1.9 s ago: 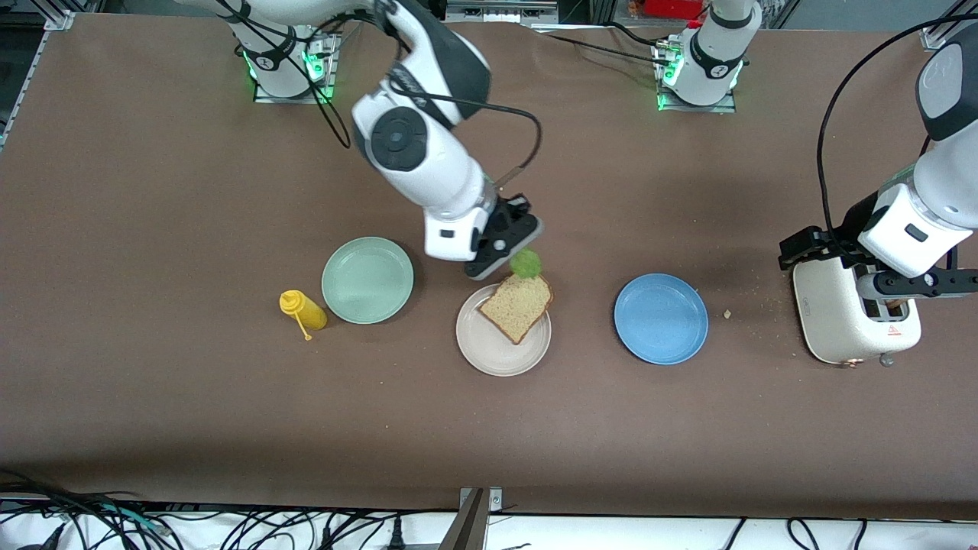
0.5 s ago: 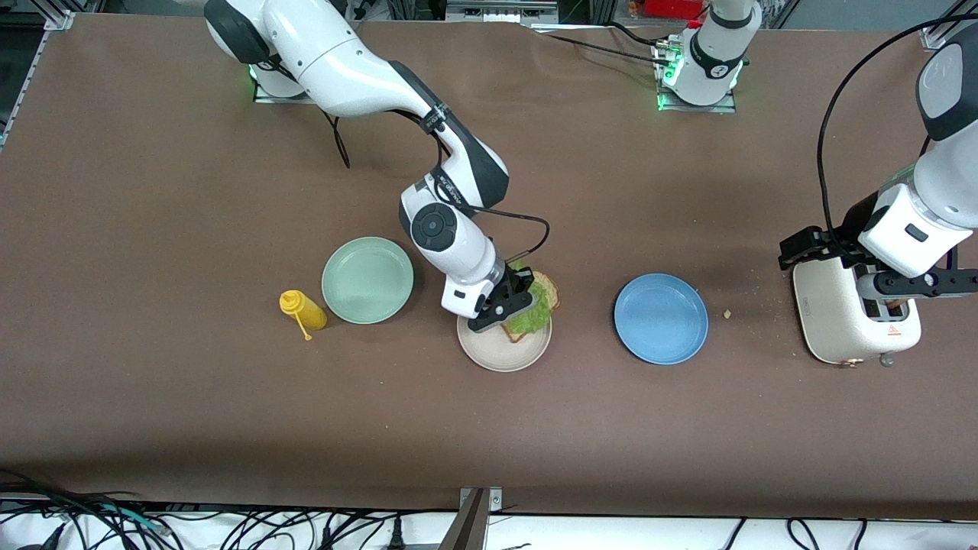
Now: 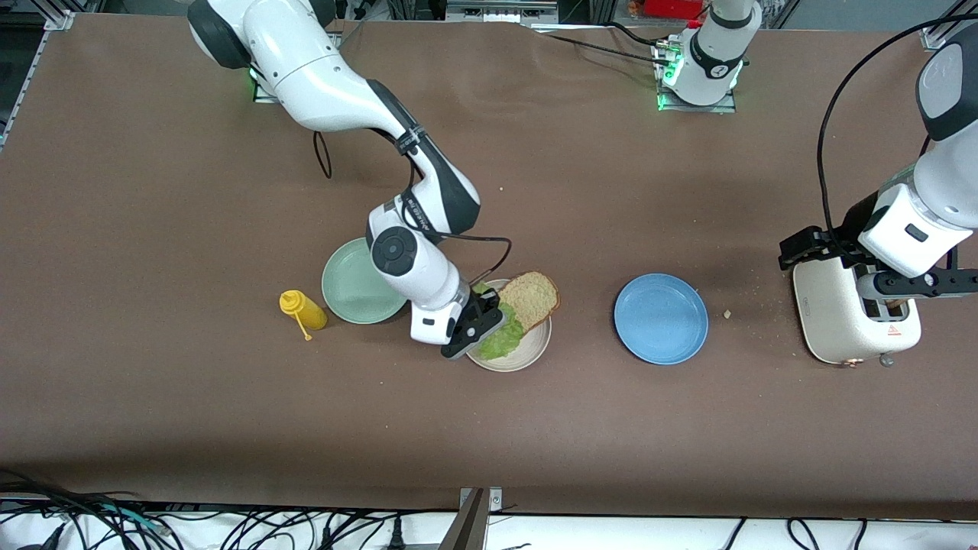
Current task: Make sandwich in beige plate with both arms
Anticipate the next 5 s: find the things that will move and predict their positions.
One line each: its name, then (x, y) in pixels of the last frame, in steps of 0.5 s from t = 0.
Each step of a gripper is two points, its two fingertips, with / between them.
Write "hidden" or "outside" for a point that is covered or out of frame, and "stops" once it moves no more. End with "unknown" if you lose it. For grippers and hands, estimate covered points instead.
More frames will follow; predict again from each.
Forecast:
dark-crusted bread slice: (891, 283) (891, 283) (891, 283) (891, 283) (892, 280) (894, 277) (895, 275) (896, 275) (895, 270) (888, 254) (827, 245)
robot's left gripper: (783, 263)/(840, 262) (783, 263)/(840, 262) (783, 263)/(840, 262) (802, 266)/(859, 262) (835, 260)/(891, 261) (905, 266)/(957, 267) (901, 279)/(951, 276) (883, 277)/(922, 272) (900, 269)/(906, 269) (961, 239)/(966, 239) (835, 228)/(839, 228)
robot's right gripper: (481, 331)/(486, 326) (460, 345)/(488, 321) (386, 358)/(422, 328) (244, 316)/(288, 291) (117, 240)/(175, 228) (67, 205)/(133, 199) (58, 206)/(124, 202) stops

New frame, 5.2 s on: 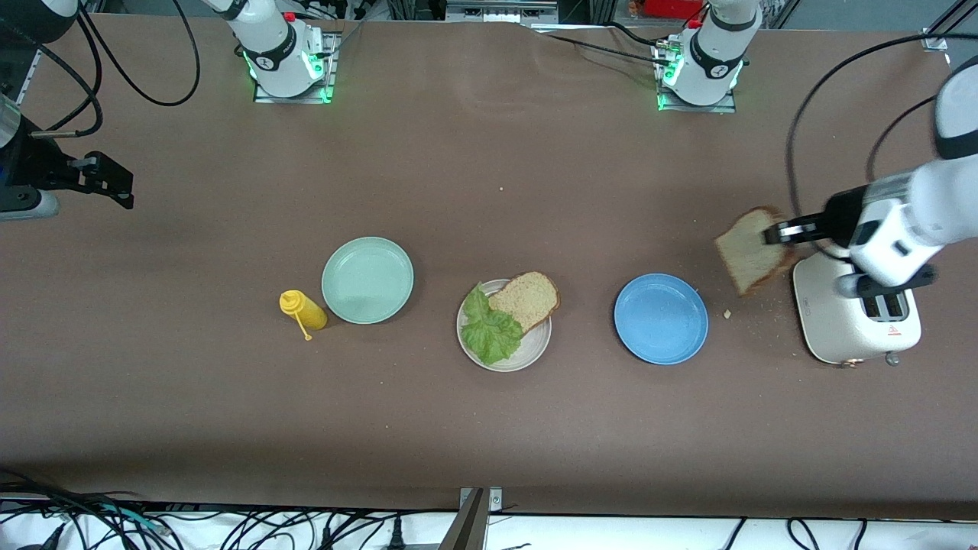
dark-crusted bread slice: (755, 251) (599, 300) (512, 324) (500, 316) (500, 313) (502, 315) (503, 311) stops
robot's left gripper: (763, 237)/(767, 236) (602, 287)/(606, 286) (513, 312)/(516, 310) (501, 296)/(503, 295) (503, 297)/(509, 294) (508, 311)/(536, 296) (583, 300)/(621, 283) (724, 283)/(768, 266) (766, 262)/(815, 247) (803, 250)/(857, 239) (812, 241)/(866, 231)

